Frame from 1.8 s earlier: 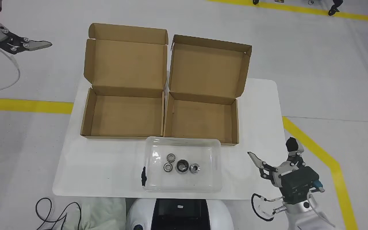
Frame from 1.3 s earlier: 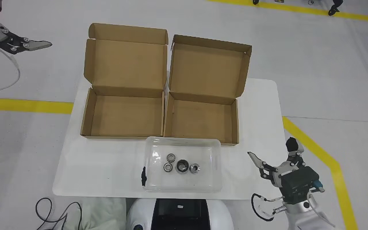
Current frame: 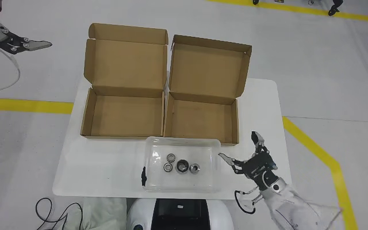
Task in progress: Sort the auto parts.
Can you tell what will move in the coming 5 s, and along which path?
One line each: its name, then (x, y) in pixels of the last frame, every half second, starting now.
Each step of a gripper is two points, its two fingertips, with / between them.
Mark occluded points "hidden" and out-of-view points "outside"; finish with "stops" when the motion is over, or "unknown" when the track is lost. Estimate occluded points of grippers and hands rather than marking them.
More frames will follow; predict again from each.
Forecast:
large dark metal sleeve: (182, 166) (182, 166) (182, 166) (182, 166) (182, 166) (182, 166) (182, 166) (182, 166) hidden (180, 159) (176, 150)
robot's right gripper: (219, 156)/(254, 131) (203, 160)/(229, 133) (203, 160)/(230, 133) (190, 164)/(211, 131) (179, 173)/(188, 141) (177, 177)/(182, 151) (178, 178)/(183, 153) (179, 179)/(184, 155) (178, 172)/(181, 161) (175, 167)/(178, 155) (171, 159)/(175, 146)

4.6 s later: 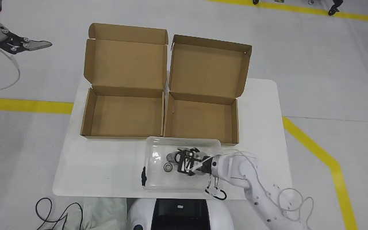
large dark metal sleeve: (179, 158) (175, 148) (178, 140) (188, 127) (198, 115) (193, 103) (193, 100) (193, 100) (194, 100) (195, 99) (197, 98)
robot's right gripper: (175, 165)/(178, 153) (171, 157)/(175, 143) (175, 149)/(180, 134) (184, 135)/(191, 119) (193, 127)/(201, 109) (188, 117)/(197, 96) (188, 115)/(197, 94) (188, 115)/(197, 94) (188, 115)/(197, 94) (186, 110)/(194, 92) (191, 106)/(198, 93)

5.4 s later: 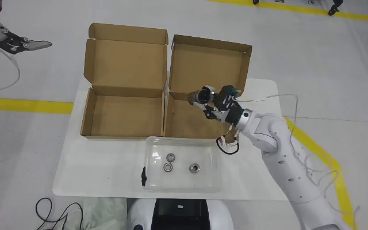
large dark metal sleeve: (199, 97) (195, 106) (191, 114) stops
robot's right gripper: (193, 103)/(200, 92) (191, 108)/(198, 99) (184, 117)/(190, 109) (185, 118)/(190, 110) (185, 117)/(190, 110) (180, 123)/(194, 103) (177, 128)/(190, 98) (181, 141)/(191, 105) (181, 141)/(192, 105) (181, 143)/(191, 106) (182, 169)/(190, 129)

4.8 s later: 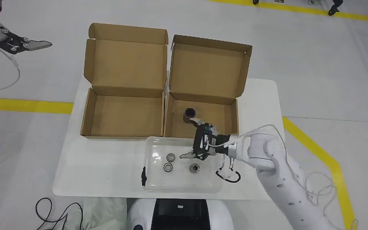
small silver metal sleeve: (194, 168) (194, 168) (194, 168) (194, 168) hidden hidden hidden (174, 137) (168, 115) (171, 93) (176, 88)
robot's right gripper: (182, 159)/(191, 120) (187, 175)/(193, 135) (190, 180)/(196, 146) (192, 180)/(196, 152) (191, 183)/(195, 157) (191, 174)/(193, 165) (187, 162)/(188, 158) (173, 146)/(174, 141) (164, 121)/(166, 114) (171, 96)/(173, 88) (172, 96)/(174, 87)

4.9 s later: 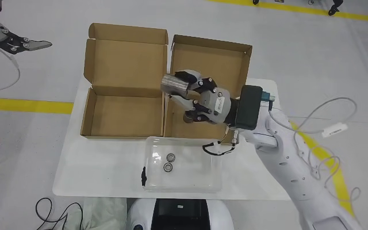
small silver metal sleeve: (175, 86) (180, 97) (193, 106) (202, 116) (205, 118) stops
robot's right gripper: (172, 93)/(174, 85) (176, 102)/(179, 96) (188, 110)/(191, 105) (198, 118)/(201, 114) (201, 120)/(204, 118) (199, 121)/(201, 119) (193, 126)/(211, 108) (176, 139)/(192, 109) (167, 161)/(178, 128) (167, 161)/(178, 128) (160, 170)/(164, 147)

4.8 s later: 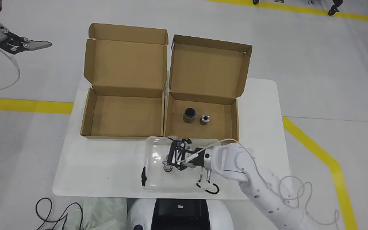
tapered roller bearing: (171, 158) (171, 158) (171, 158) (171, 158) hidden hidden (164, 155) (159, 146) (153, 134) (148, 121) (145, 106)
robot's right gripper: (164, 166)/(171, 137) (165, 175)/(168, 154) (172, 169)/(175, 153) (173, 165)/(176, 152) (168, 166)/(171, 152) (167, 162)/(168, 156) (163, 156)/(164, 153) (158, 148)/(159, 145) (151, 137)/(152, 133) (143, 126)/(144, 122) (139, 112)/(141, 107)

